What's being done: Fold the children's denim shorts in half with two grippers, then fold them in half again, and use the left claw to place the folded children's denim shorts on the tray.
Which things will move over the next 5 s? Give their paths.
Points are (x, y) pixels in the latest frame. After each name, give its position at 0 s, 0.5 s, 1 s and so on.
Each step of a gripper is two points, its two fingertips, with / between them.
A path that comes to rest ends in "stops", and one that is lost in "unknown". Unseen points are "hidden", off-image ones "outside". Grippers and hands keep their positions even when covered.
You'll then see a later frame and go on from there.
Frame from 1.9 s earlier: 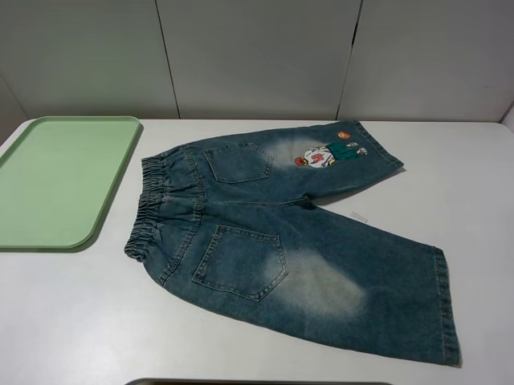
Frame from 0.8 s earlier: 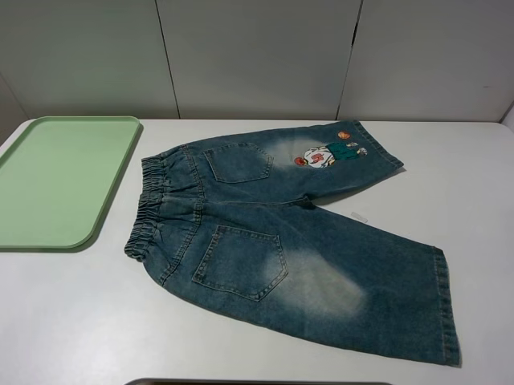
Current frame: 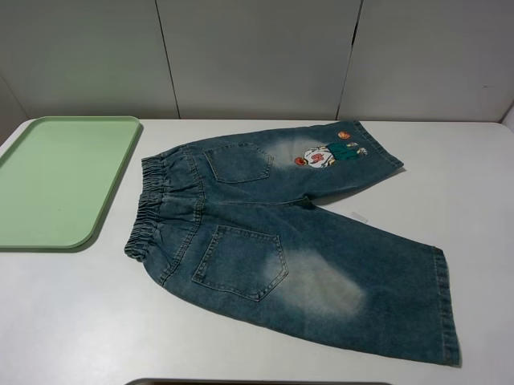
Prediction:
left gripper: outside outside outside (33, 239)/(9, 146) (64, 257)/(51, 174) (91, 265)/(78, 194) (126, 275)/(116, 216) (138, 270)/(128, 217) (143, 261)/(133, 211) (148, 248)/(139, 205) (150, 240)/(143, 217)
right gripper: outside outside outside (470, 247)/(504, 156) (446, 275)/(479, 189) (449, 310)/(475, 229) (439, 331)/(453, 266) (426, 357)/(427, 292) (413, 365)/(412, 302) (407, 372)/(406, 312) (399, 338)/(399, 322)

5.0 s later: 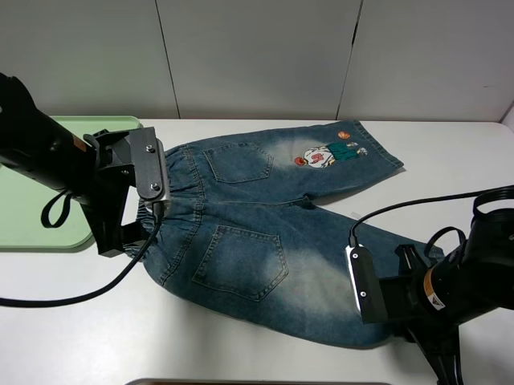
blue denim shorts: (287, 237) (287, 230) (288, 230) (288, 230) (288, 230) (285, 232) (274, 235) (261, 227) (257, 211) (253, 205) (249, 197)
left gripper: (150, 240)/(144, 218) (142, 263)/(138, 220) (128, 298)/(138, 242) (139, 283)/(146, 247) (150, 268)/(153, 252) (146, 272)/(148, 265) (128, 296)/(131, 290) (116, 291)/(119, 285) (119, 256)/(121, 251) (117, 233)/(120, 229) (111, 217)/(115, 213)
right gripper: (398, 335)/(398, 323) (404, 321)/(402, 314) (406, 321)/(404, 314) (406, 320)/(404, 313) (406, 319)/(404, 312) (409, 320)/(407, 313) (420, 311)/(418, 303) (421, 260)/(420, 252) (405, 196)/(405, 189) (398, 180)/(398, 173) (377, 162)/(377, 156)

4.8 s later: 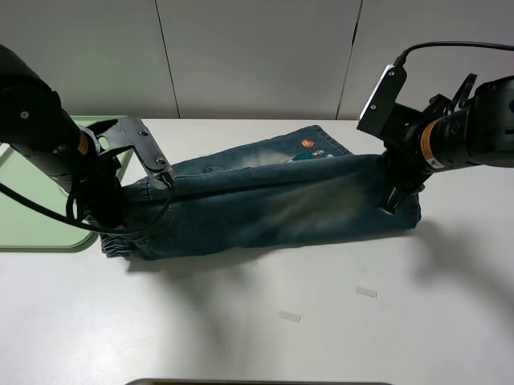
blue denim shorts: (255, 200) (238, 190) (224, 179) (225, 179) (226, 179) (220, 175) (219, 178) (217, 180) stops
left gripper: (115, 224)/(118, 220) (104, 203)/(107, 199) (94, 184)/(97, 180) (102, 188)/(105, 184) (107, 193)/(112, 187) (98, 195)/(110, 181) outside outside outside outside outside
right gripper: (384, 167)/(384, 160) (363, 152)/(363, 145) (343, 135)/(343, 128) (339, 132)/(339, 126) (334, 131)/(334, 122) (328, 134)/(327, 117) outside outside outside outside outside

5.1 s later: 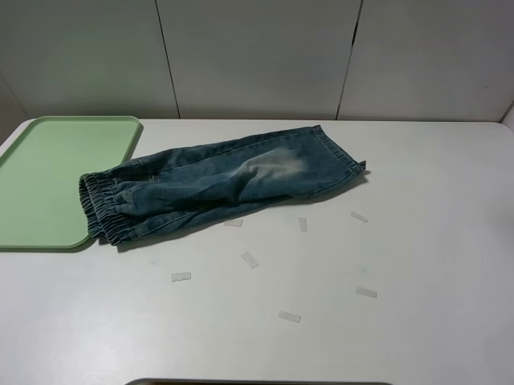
right gripper: outside outside outside outside outside outside outside outside (309, 57)/(358, 53) (293, 99)/(336, 92) (300, 131)/(340, 121)

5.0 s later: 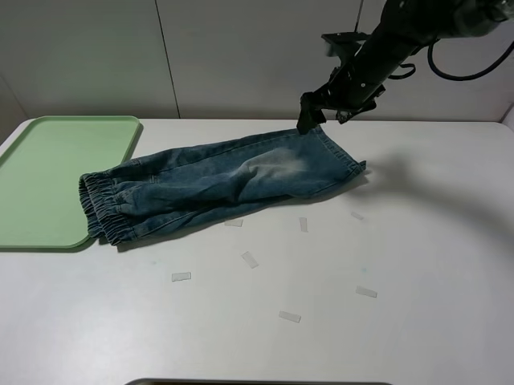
blue denim shorts: (215, 182) (215, 182) (215, 182) (215, 182) (216, 182) (227, 181) (275, 175) (321, 166) (297, 170) (272, 175) (250, 174)
right gripper: (301, 134)/(341, 124) (309, 138)/(347, 129) (305, 149)/(343, 142) (301, 158)/(340, 152) (307, 163)/(332, 158) (326, 166)/(334, 164) (373, 163)/(380, 162) (406, 135)/(413, 133) (351, 133)/(358, 131) (288, 144)/(294, 143) (235, 145)/(249, 143)

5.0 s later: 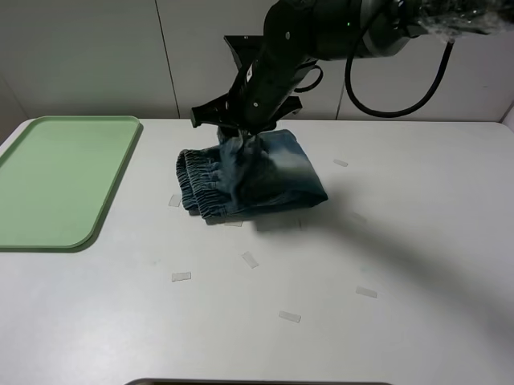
blue denim shorts: (248, 174) (248, 175) (248, 175) (248, 177) (243, 181) stops
right gripper: (230, 144)/(246, 143) (183, 141)/(233, 130) (234, 155)/(281, 145) (230, 177)/(277, 172) (202, 179)/(248, 172) (180, 167)/(228, 160) (147, 177)/(198, 165) (134, 190)/(183, 172) (155, 172)/(203, 158) (181, 149)/(227, 142) (170, 159)/(217, 154)

